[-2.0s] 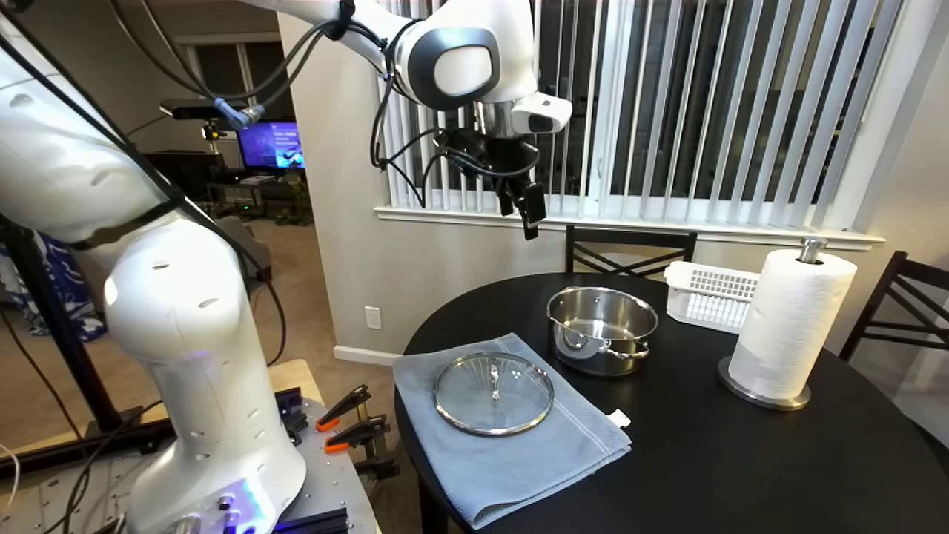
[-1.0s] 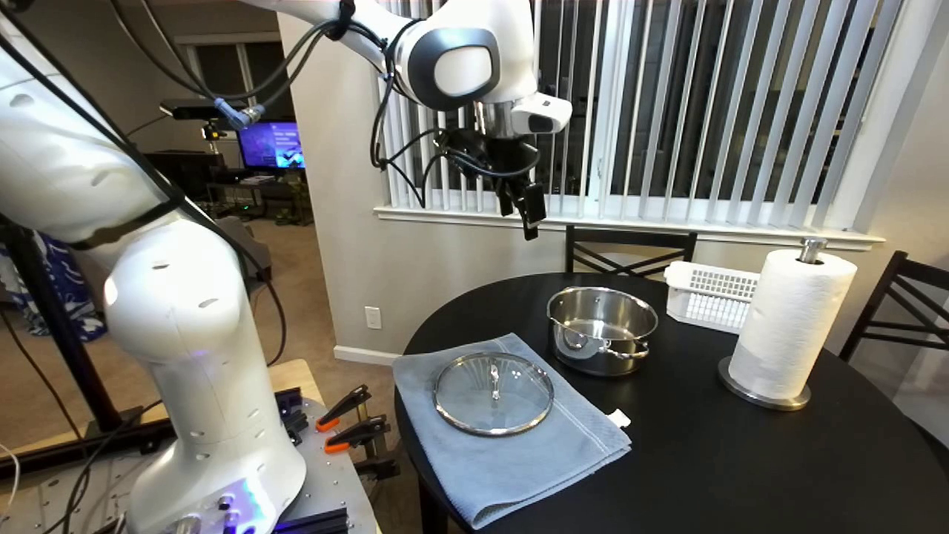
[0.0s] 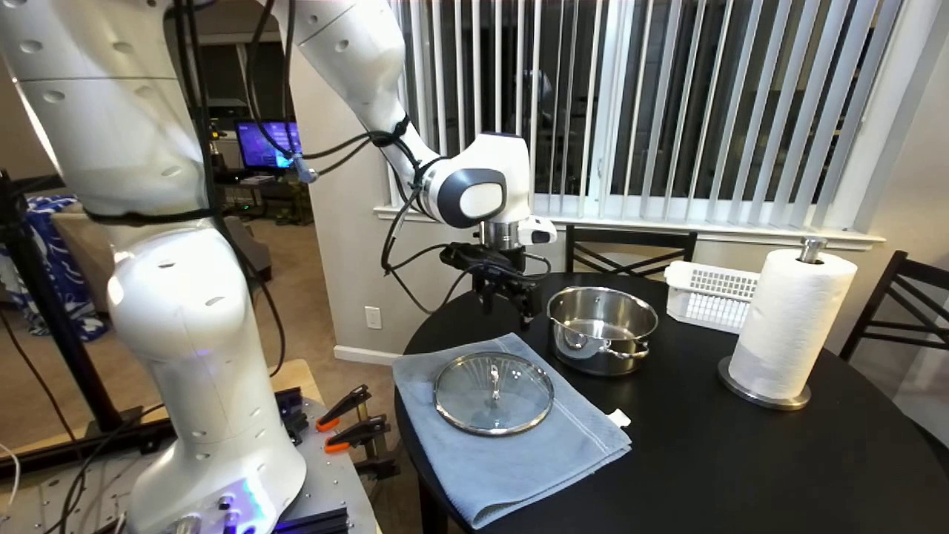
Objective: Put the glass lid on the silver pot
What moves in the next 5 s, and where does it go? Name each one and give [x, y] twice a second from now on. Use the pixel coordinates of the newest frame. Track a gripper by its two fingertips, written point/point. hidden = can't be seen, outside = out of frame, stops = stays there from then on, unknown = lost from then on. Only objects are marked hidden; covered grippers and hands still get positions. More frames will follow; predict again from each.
glass lid: [494, 393] [494, 393] [494, 393] [494, 393] [494, 393] [494, 393] [494, 393] [494, 393] [494, 393] [499, 391] [505, 378]
gripper: [523, 331]/[490, 316] [529, 347]/[488, 341] [538, 338]/[497, 343] [539, 340]/[497, 345] [533, 349]/[492, 355] [517, 365]/[477, 371] [522, 370]/[482, 375] [519, 369]/[480, 373] [511, 374]/[489, 376] [499, 376]/[495, 377] [504, 366]/[500, 367]

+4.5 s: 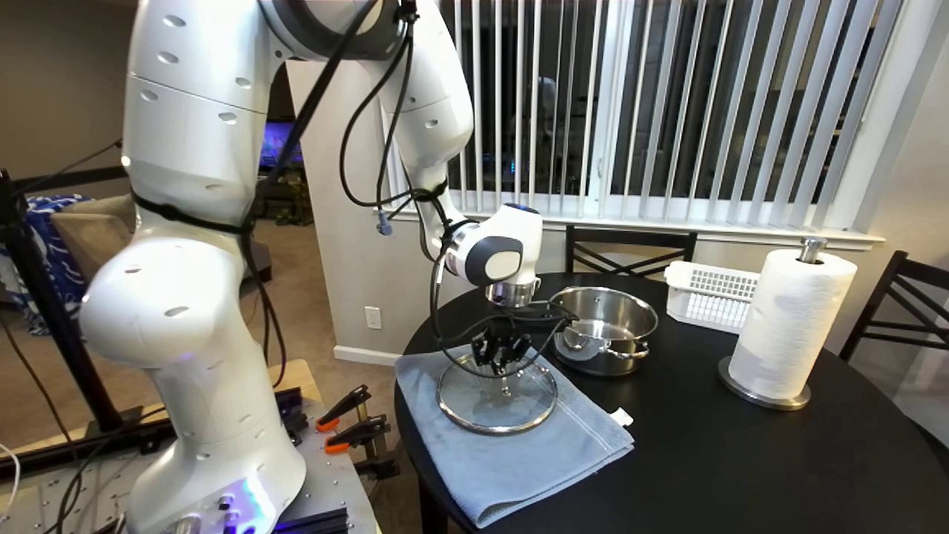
glass lid: [498, 392] [505, 379] [515, 357] [534, 318] [556, 294] [576, 292] [590, 301] [595, 302] [602, 294] [602, 301] [602, 307]
gripper: [499, 376]/[494, 377] [503, 367]/[500, 368] [515, 344]/[511, 344] [533, 305]/[529, 306] [553, 274]/[550, 275] [579, 278]/[576, 279] [590, 289]/[587, 289] [595, 289]/[592, 290] [603, 280]/[599, 280] [600, 298]/[597, 299] [605, 299]/[601, 299]

